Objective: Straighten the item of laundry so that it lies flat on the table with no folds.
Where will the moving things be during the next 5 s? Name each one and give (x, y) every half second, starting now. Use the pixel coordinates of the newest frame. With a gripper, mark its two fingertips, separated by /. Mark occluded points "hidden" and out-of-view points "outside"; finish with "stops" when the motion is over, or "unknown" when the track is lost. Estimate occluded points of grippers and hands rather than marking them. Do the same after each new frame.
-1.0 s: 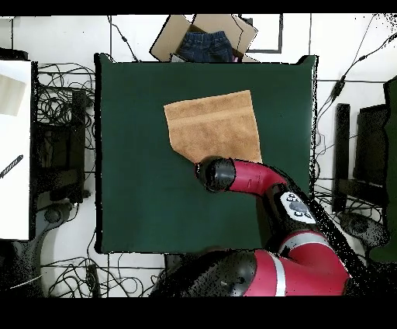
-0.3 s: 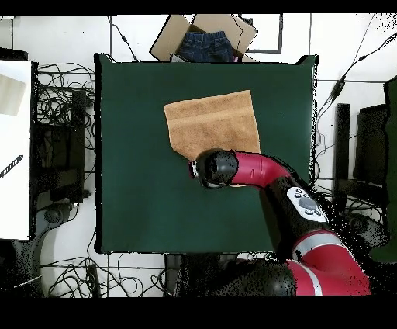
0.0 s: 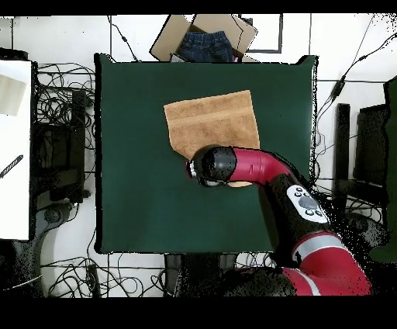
tan towel: (217, 135) (217, 135) (217, 135) (217, 135) (217, 135) (218, 135) (218, 135) (218, 135) (221, 135) (227, 137) (231, 138)
gripper: (195, 168)/(206, 165) (196, 168)/(207, 164) (194, 170)/(204, 165) (194, 170)/(203, 164) (194, 170)/(203, 164) (204, 163)/(204, 163) (203, 163)/(203, 163) (204, 163)/(204, 163) (208, 165)/(208, 165) (224, 169)/(224, 169) (229, 169)/(229, 169)

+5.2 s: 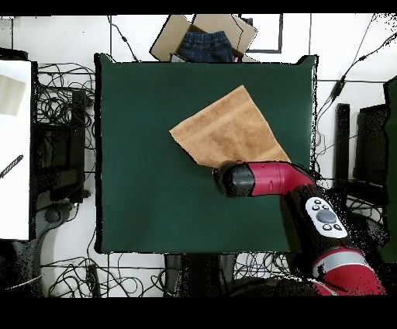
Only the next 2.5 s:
tan towel: (231, 138) (231, 138) (232, 139) (232, 142) (231, 145) (230, 147)
gripper: (229, 169)/(229, 169) (230, 169)/(230, 169) (232, 171)/(232, 171) (236, 171)/(236, 171) (233, 178)/(233, 178) (233, 178)/(233, 178)

